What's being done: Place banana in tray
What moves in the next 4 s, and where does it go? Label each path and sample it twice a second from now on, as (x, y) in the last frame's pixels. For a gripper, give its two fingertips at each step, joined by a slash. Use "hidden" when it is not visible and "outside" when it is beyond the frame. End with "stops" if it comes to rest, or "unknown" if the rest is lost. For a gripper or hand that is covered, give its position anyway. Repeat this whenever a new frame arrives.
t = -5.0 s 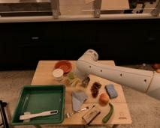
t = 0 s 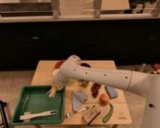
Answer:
pale yellow banana: (53, 92) (53, 92) (52, 93) (52, 93) (52, 93) (51, 95) (49, 98) (48, 101) (48, 101)
robot's right gripper: (55, 89)/(54, 88) (54, 90)/(53, 89) (53, 90)/(52, 89) (53, 90)/(52, 90) (54, 91)/(52, 89) (52, 92)/(51, 92) (49, 96)/(48, 96) (48, 99)/(46, 99) (53, 101)/(40, 98)

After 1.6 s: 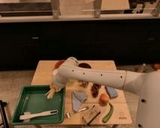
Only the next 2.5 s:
pale yellow banana: (52, 93) (52, 93) (50, 96) (49, 99) (48, 101) (48, 101)
robot's right gripper: (53, 91)/(52, 90) (54, 91)/(51, 89) (52, 93)/(51, 92) (48, 97)/(47, 97) (49, 100)/(45, 99) (54, 101)/(39, 98)

